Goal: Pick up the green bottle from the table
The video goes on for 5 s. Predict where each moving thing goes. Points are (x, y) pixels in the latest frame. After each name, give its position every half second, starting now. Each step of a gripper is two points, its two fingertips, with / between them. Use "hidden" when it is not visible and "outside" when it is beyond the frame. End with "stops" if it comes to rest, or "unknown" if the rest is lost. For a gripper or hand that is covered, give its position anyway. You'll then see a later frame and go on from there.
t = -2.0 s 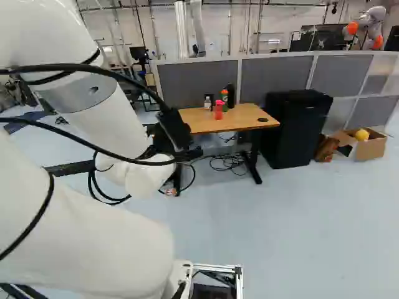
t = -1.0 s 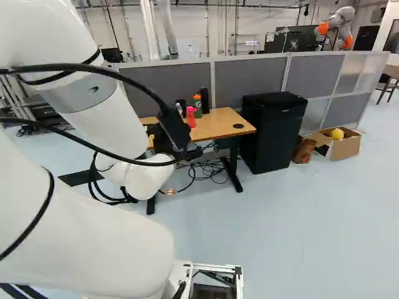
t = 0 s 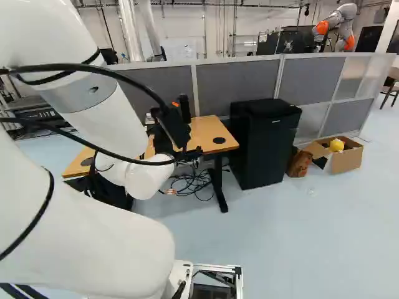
green bottle with orange cap: (177, 115) hidden hidden hidden hidden hidden hidden hidden hidden hidden (175, 128)
black robot gripper: (161, 144)/(197, 148) (161, 144)/(197, 148) (161, 144)/(197, 148) (163, 142)/(199, 146) (168, 138)/(201, 141) (172, 133)/(202, 136) (177, 129)/(204, 131) (176, 126)/(202, 128) (174, 125)/(198, 127) (172, 123)/(193, 126) (170, 123)/(190, 125)

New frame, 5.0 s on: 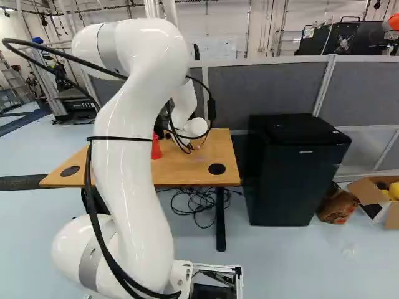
black robot gripper: (170, 123)/(190, 125) (167, 125)/(186, 125) (166, 127)/(184, 125) (168, 127)/(182, 125) (169, 127)/(181, 125) (169, 124)/(182, 122) (171, 121)/(184, 119) (171, 119)/(185, 118) (171, 119)/(185, 118) (170, 120)/(185, 119) (169, 123)/(184, 123)

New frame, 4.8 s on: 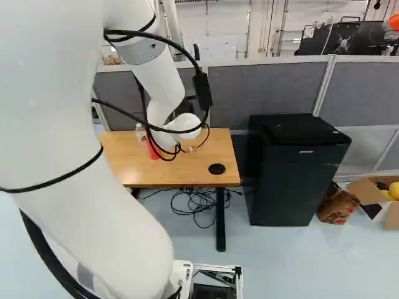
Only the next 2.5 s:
black robot gripper: (170, 121)/(185, 121) (168, 126)/(184, 126) (167, 131)/(183, 132) (165, 137)/(183, 139) (164, 142)/(182, 144) (163, 145)/(182, 146)

